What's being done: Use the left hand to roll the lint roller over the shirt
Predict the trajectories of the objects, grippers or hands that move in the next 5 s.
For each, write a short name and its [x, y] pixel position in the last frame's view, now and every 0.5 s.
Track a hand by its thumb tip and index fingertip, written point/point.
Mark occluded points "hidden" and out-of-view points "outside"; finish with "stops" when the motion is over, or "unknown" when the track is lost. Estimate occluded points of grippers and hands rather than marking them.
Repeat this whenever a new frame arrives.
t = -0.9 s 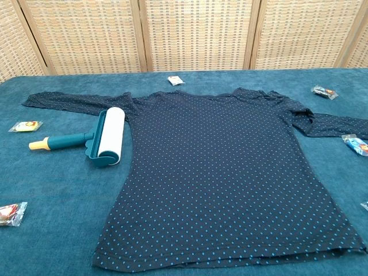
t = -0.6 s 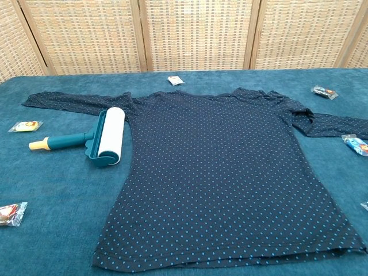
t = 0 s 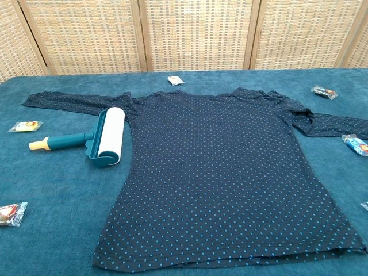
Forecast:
teal lint roller with white roll: [92, 139] [92, 139] [92, 139] [92, 139] [92, 139] [92, 139] [92, 138] [92, 136] [88, 124] [93, 111] [116, 118]
left robot hand: outside outside outside [28, 125]/[32, 114] [40, 129]/[45, 118] [53, 137]/[58, 126] [57, 145]/[64, 133] [58, 146]/[65, 133] [53, 129]/[61, 116] [54, 111]/[64, 98] [78, 112]/[89, 101]

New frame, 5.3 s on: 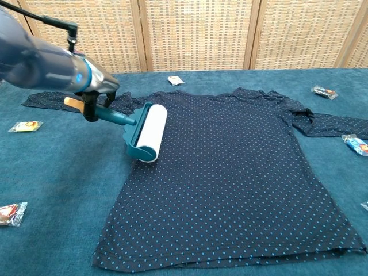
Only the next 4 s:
teal lint roller with white roll: [131, 126] [162, 135] [180, 137] [157, 138] [117, 137] [137, 137] [179, 141] [167, 141] [129, 131]
left robot hand: [94, 119]/[105, 108] [125, 133]/[135, 120] [142, 138]/[151, 124] [120, 139]/[130, 125] [80, 139]/[92, 125] [99, 139]/[111, 125] [142, 145]/[151, 130] [130, 144]/[139, 130] [90, 132]/[101, 118]

